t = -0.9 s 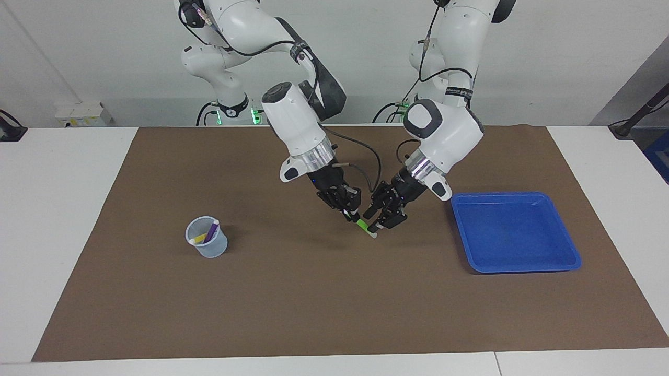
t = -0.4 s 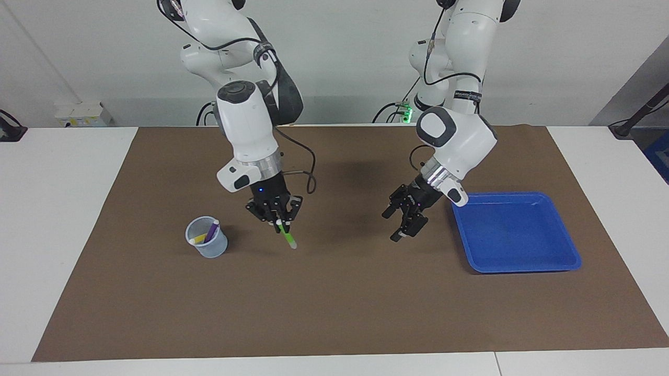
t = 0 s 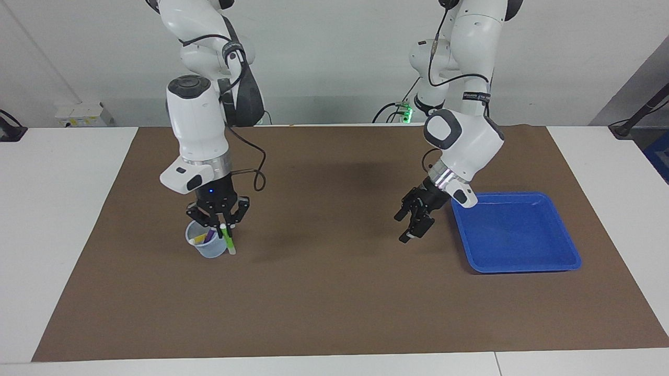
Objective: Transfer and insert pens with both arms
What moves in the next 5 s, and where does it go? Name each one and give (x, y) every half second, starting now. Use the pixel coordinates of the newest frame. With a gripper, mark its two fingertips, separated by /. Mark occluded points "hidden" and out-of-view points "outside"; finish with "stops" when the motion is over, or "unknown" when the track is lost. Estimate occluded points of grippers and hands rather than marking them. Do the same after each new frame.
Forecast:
green pen: (228, 239) (201, 234) (197, 232) (201, 232) (201, 234) (204, 235) (211, 236) stops
robot's left gripper: (403, 242)/(397, 222) (417, 234)/(423, 216) (436, 226)/(452, 211) (482, 212)/(511, 205) (491, 186)/(525, 182) (492, 146)/(527, 142) (505, 138)/(538, 134) stops
robot's right gripper: (227, 236)/(234, 235) (195, 230)/(203, 229) (191, 225)/(198, 224) (194, 227)/(201, 226) (195, 230)/(202, 229) (188, 231)/(211, 228) (181, 229)/(218, 224) (199, 223)/(236, 220) (192, 202)/(229, 201) (184, 167)/(222, 166) (184, 148)/(222, 148)

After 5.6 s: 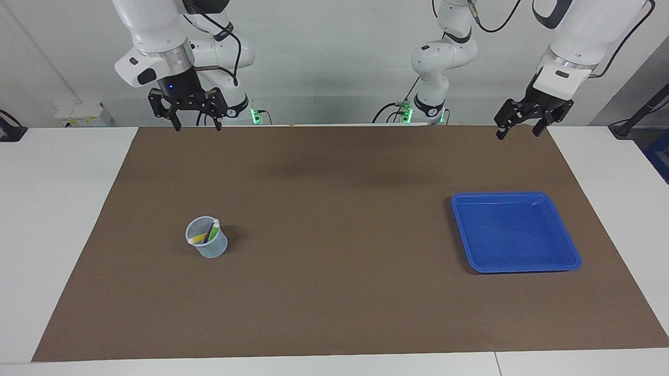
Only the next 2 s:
robot's left gripper: (502, 137)/(536, 133) (497, 137)/(531, 133) (444, 129)/(481, 132) (455, 131)/(492, 133) (456, 131)/(492, 133)

